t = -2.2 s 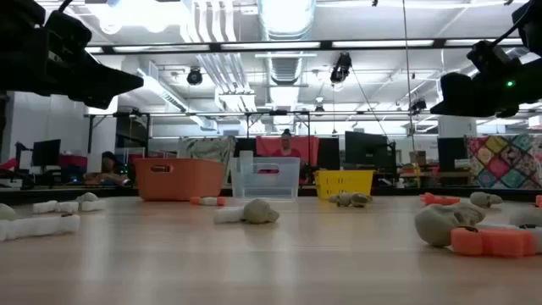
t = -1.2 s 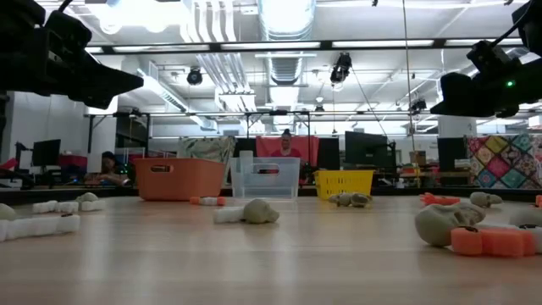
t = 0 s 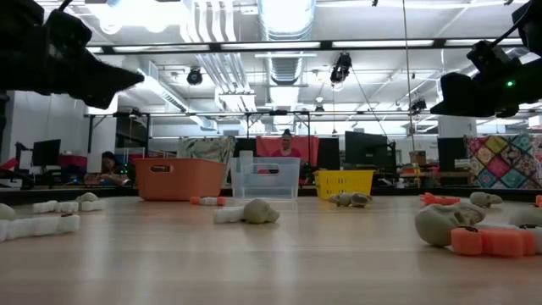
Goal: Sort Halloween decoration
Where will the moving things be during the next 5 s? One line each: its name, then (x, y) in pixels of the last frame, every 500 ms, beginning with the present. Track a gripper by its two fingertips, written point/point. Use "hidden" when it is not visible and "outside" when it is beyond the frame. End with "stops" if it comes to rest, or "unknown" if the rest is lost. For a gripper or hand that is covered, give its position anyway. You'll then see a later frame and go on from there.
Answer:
robot's left gripper: (143, 73)/(143, 73) (137, 3)/(137, 3) outside (218, 37)/(218, 37) (238, 48)/(238, 48) (265, 52)/(265, 52) (309, 16)/(309, 16) outside outside outside (255, 59)/(255, 59)
robot's right gripper: (431, 119)/(432, 119) (416, 115)/(417, 117) (403, 97)/(403, 99) (414, 138)/(416, 139) (425, 152)/(427, 152) (428, 165)/(429, 164) (414, 163)/(415, 162) (402, 156)/(403, 155) (383, 142)/(385, 142) (372, 129)/(374, 129) (358, 112)/(359, 112)

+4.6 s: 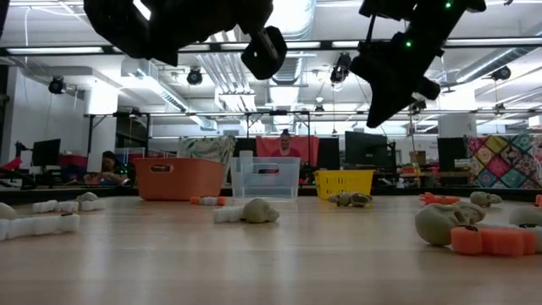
robot's left gripper: outside (242, 57)/(242, 57) outside outside (231, 59)/(231, 59) (225, 71)/(225, 71) (223, 77)/(223, 77) (223, 77)/(223, 77) (223, 80)/(223, 80) (208, 83)/(208, 83) (212, 77)/(212, 77)
robot's right gripper: (369, 126)/(371, 126) (355, 108)/(356, 109) (379, 122)/(380, 123) (390, 123)/(391, 124) (374, 124)/(375, 124) (353, 144)/(353, 144) (341, 145)/(341, 145) (338, 141)/(338, 141) (336, 139)/(336, 139) (313, 102)/(313, 103) (458, 136)/(459, 138)

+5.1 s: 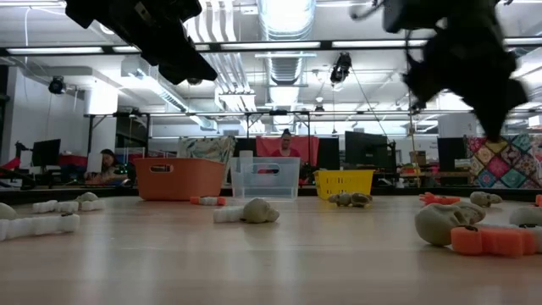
orange foam Halloween piece: (540, 202) (540, 202) (540, 202) (540, 202) (540, 202) (540, 202) (540, 202) (528, 196) (505, 207) (496, 212) (496, 212)
robot's right gripper: (507, 139)/(509, 140) outside (532, 123)/(517, 131) outside/(532, 161) outside/(539, 184) outside outside (516, 183)/(515, 184) (460, 167)/(460, 167) (489, 178)/(489, 178) (489, 168)/(494, 166)

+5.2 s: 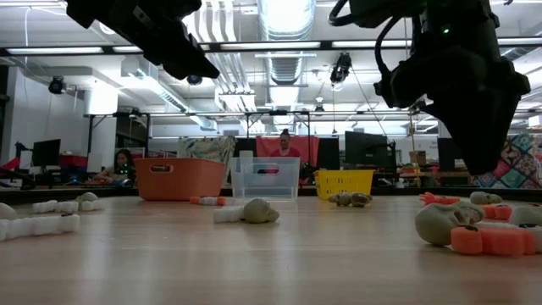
orange foam Halloween piece: (496, 212) (496, 212) (497, 212) (478, 197) (399, 145) (327, 118) (319, 132) (330, 152) (331, 173) hidden hidden
robot's left gripper: (214, 74)/(214, 74) (215, 74)/(215, 74) (217, 71)/(217, 71) (218, 70)/(218, 70) (226, 49)/(226, 49) (226, 34)/(226, 34) (228, 29)/(228, 29) (230, 26)/(230, 26) (230, 28)/(230, 28) stops
robot's right gripper: (482, 174)/(492, 171) (485, 213)/(501, 206) (488, 224)/(496, 221) (485, 217)/(486, 216) (380, 137)/(381, 137) (313, 112)/(314, 112) (304, 132)/(305, 132) (327, 150)/(328, 150) (334, 175)/(334, 174) (338, 179)/(339, 179) (336, 183)/(338, 182)

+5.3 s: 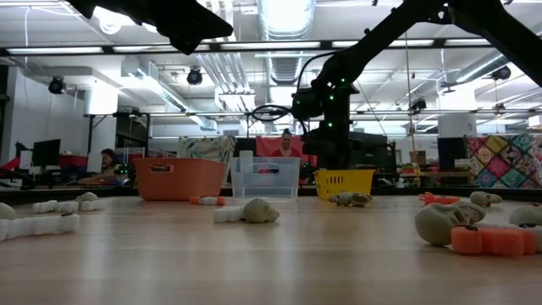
robot's left gripper: (229, 31)/(229, 31) (229, 31)/(229, 31) (228, 35)/(228, 35) (223, 58)/(223, 58) (139, 123)/(139, 123) (85, 153)/(86, 153) (82, 176)/(85, 176) (87, 187)/(89, 190) (85, 190)/(87, 194) (91, 193)/(93, 196) (77, 203)/(78, 206)
robot's right gripper: (335, 183)/(339, 182) (333, 163)/(338, 162) (319, 105)/(324, 106) (325, 83)/(327, 88) (327, 78)/(326, 85) stops

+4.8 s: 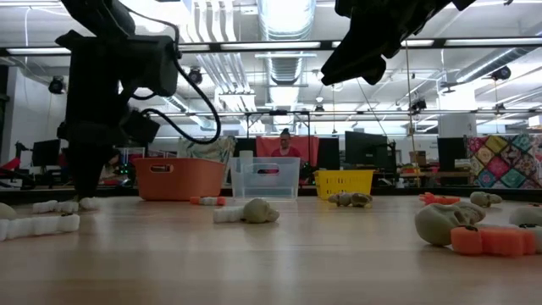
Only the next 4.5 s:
small gray skull: (86, 201) (85, 200) (99, 184) (162, 141) (249, 86) (260, 124) (263, 146) (262, 158) (263, 166) (267, 178)
robot's left gripper: (82, 198)/(84, 201) (78, 204)/(79, 206) (86, 194)/(86, 195) (173, 124)/(173, 123) (250, 90)/(250, 90) (265, 128)/(265, 128) (268, 154)/(268, 154) (258, 166)/(258, 166) (265, 165)/(265, 165) (265, 169)/(266, 169)
robot's right gripper: (324, 75)/(324, 83) (324, 75)/(324, 83) (324, 75)/(324, 83) (328, 79)/(327, 86) (348, 69)/(346, 77) (358, 71)/(354, 79) stops

